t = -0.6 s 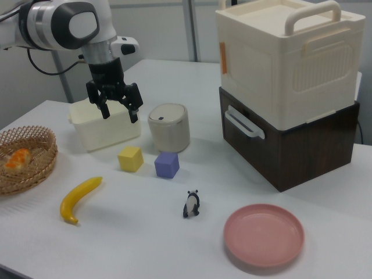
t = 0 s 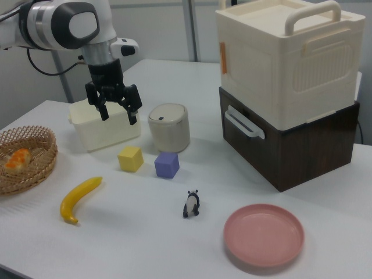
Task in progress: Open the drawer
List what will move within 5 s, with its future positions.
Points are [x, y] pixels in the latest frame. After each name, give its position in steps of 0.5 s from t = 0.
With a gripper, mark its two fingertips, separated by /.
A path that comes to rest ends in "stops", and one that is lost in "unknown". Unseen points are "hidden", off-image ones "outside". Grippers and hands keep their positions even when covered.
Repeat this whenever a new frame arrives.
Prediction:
gripper: [133, 123]/[108, 120] [133, 123]/[108, 120] [133, 123]/[108, 120] [132, 123]/[107, 120] [132, 122]/[103, 122] [133, 117]/[101, 125] [170, 100]/[147, 118] [204, 110]/[187, 133] [225, 115]/[210, 139] [238, 112]/[226, 132] [239, 116]/[229, 133]

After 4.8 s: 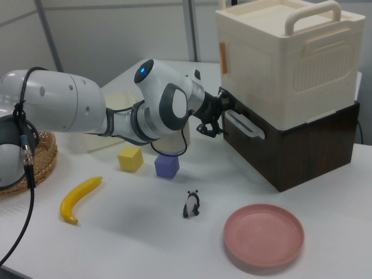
dark wooden drawer with white handle: [271, 117] [271, 117] [271, 117] [270, 118] [258, 122] [246, 127] [243, 128] [240, 130] stops
gripper: [239, 114]/[228, 133] [240, 120]/[231, 135] [242, 123]/[237, 132] [241, 124]/[239, 128] [234, 126]/[231, 131] [214, 133]/[211, 138] [207, 137]/[204, 141] [206, 122]/[194, 141] [190, 118]/[174, 139] [159, 112]/[136, 127] [133, 117]/[104, 121]

